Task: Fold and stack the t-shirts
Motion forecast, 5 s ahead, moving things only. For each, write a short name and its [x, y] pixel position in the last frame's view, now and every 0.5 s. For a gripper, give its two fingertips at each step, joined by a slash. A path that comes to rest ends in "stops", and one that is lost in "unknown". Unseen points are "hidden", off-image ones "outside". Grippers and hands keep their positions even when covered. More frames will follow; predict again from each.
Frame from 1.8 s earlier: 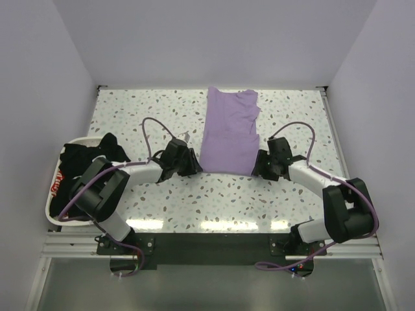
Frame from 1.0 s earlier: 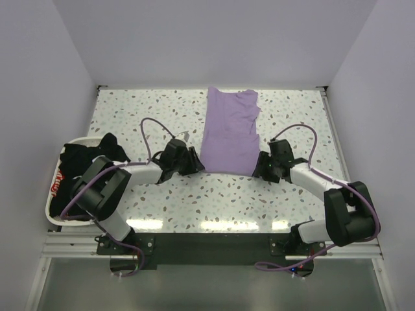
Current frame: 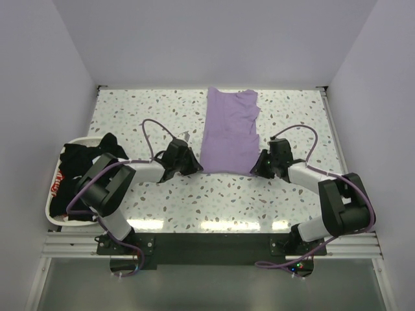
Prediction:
purple t-shirt: [231, 132] [226, 141] [221, 159] [220, 164] [220, 152] [219, 141] [217, 132] [217, 130] [217, 132] [218, 146] [219, 177]
robot's left gripper: [202, 169]/[202, 169] [199, 181]/[199, 181] [196, 205]/[196, 205] [196, 202]/[196, 202] [199, 155]/[199, 155] [196, 124]/[196, 124] [190, 115]/[190, 114] [178, 109]/[185, 103] [207, 129]/[209, 129] [206, 146]/[207, 146] [202, 189]/[203, 188]
robot's right gripper: [251, 172]/[254, 173] [253, 179]/[253, 180] [254, 195]/[254, 196] [254, 197]/[255, 197] [242, 154]/[242, 154] [236, 118]/[236, 118] [232, 109]/[233, 110] [234, 103]/[245, 109] [218, 122]/[231, 124] [225, 147]/[238, 147] [227, 188]/[240, 187]

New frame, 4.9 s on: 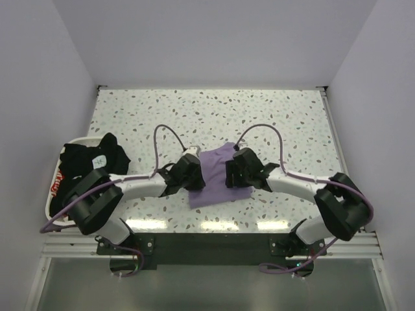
purple t-shirt: [219, 176] [219, 186] [219, 186] [219, 186] [219, 186] [219, 184] [218, 176] [215, 158] stops
robot's left gripper: [203, 184]/[204, 184] [188, 180]/[193, 180] [182, 166]/[187, 165] [187, 167]/[192, 166] [190, 167]/[191, 166] [189, 161]/[189, 161] [184, 149]/[184, 149] [184, 133]/[185, 133] [184, 130]/[188, 129] [190, 136]/[191, 136] [189, 134]/[191, 134]
robot's right gripper: [227, 183]/[240, 182] [237, 178]/[250, 178] [242, 168]/[251, 169] [239, 166]/[247, 166] [240, 166]/[241, 166] [244, 161]/[244, 161] [242, 148]/[242, 148] [236, 130]/[242, 131] [235, 129]/[241, 130] [229, 134]/[234, 134] [235, 130]/[245, 132]

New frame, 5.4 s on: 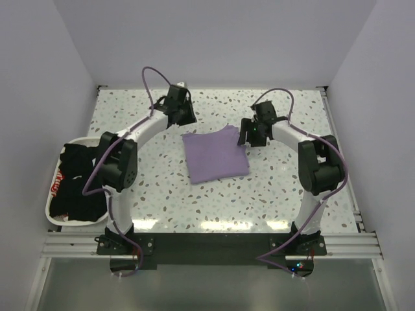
purple t-shirt: [216, 155] [216, 155] [215, 154] [241, 134] [268, 115] [284, 109] [296, 107] stops
robot's left gripper: [192, 121]/[196, 120] [185, 127]/[190, 126] [173, 140]/[178, 139] [168, 153]/[173, 153] [167, 155]/[173, 155] [167, 158]/[172, 158] [167, 159]/[172, 159] [167, 159]/[172, 159] [167, 157]/[171, 157] [164, 152]/[169, 152] [163, 152]/[169, 152]
robot's right gripper: [238, 143]/[250, 145] [231, 149]/[243, 150] [235, 146]/[236, 146] [256, 120]/[256, 120] [291, 106]/[291, 106] [306, 99]/[306, 99] [315, 97]/[315, 97] [308, 97]/[325, 95] [291, 99]/[311, 99] [260, 129]/[282, 132] [240, 166]/[260, 166]

